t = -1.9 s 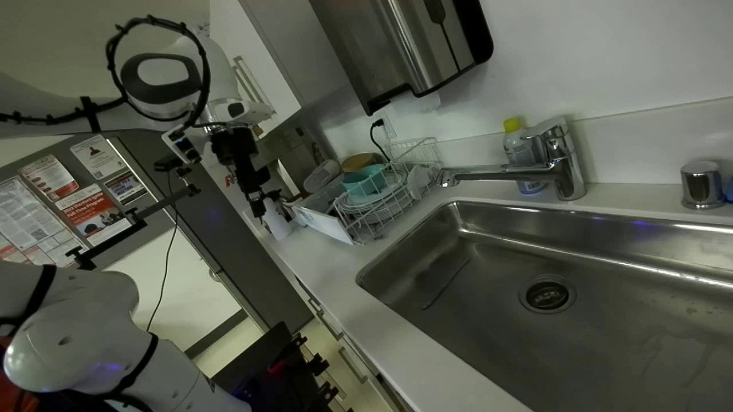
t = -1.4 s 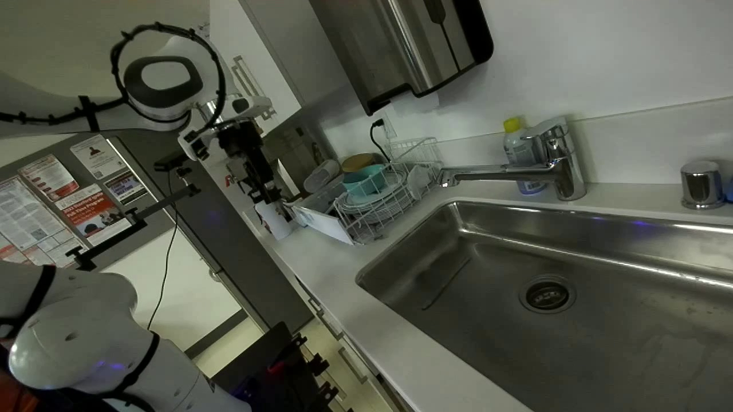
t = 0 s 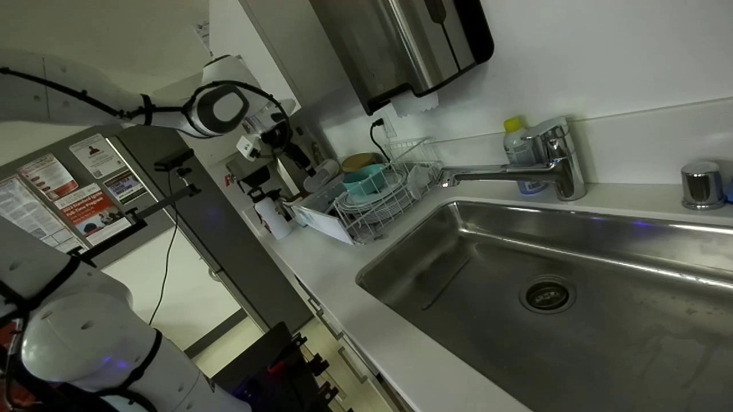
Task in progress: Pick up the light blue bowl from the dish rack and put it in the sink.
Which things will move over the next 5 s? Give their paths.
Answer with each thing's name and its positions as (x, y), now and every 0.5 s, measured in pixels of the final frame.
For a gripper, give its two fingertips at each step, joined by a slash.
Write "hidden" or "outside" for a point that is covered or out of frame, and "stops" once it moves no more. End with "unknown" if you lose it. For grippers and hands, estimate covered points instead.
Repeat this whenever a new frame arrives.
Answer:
light blue bowl: (365, 181) (365, 181) (365, 181) (365, 181) (365, 181) (362, 181) (359, 180) (351, 171) (344, 163) (335, 162) (326, 163)
gripper: (314, 174)/(303, 167) (320, 178)/(311, 168) (336, 177)/(327, 165) (352, 178)/(344, 168) (357, 183)/(350, 174) (357, 189)/(353, 184) (357, 188)/(356, 187) (357, 184)/(357, 183) (349, 166)/(348, 165) (340, 167)/(339, 167) (326, 169)/(326, 168)

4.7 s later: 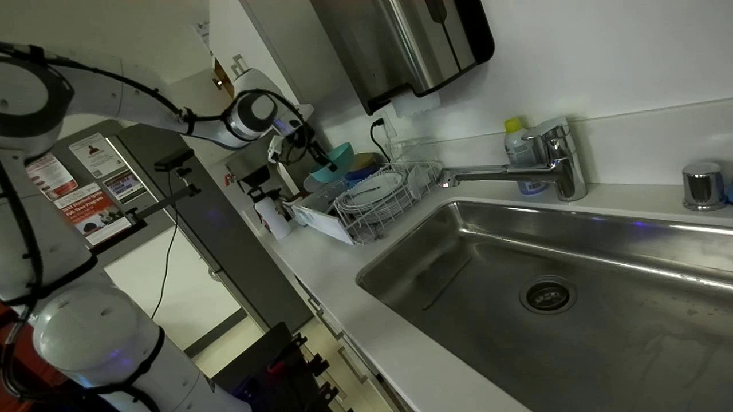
light blue bowl: (332, 164) (322, 163) (326, 162) (378, 152) (425, 187) (460, 212) (488, 223) (541, 242) (578, 256) (615, 279) (638, 304)
gripper: (335, 169)/(335, 169) (320, 169)/(320, 169) (318, 170)/(318, 169) (365, 164)/(366, 163) (407, 193)/(409, 192) (420, 232)/(422, 230) (447, 244)/(449, 243) (513, 268)/(514, 266) (555, 288)/(555, 286) (592, 310)/(593, 308) (611, 339)/(612, 336)

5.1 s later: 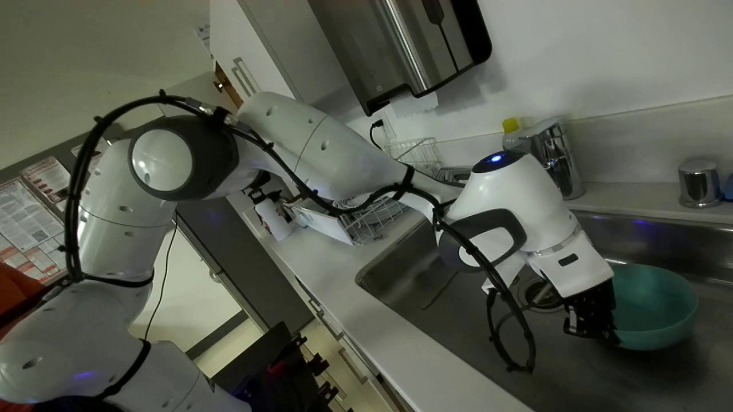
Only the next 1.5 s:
gripper: (614, 340)/(615, 338) (608, 350)/(616, 329) (535, 320)/(554, 281) (480, 294)/(499, 256)

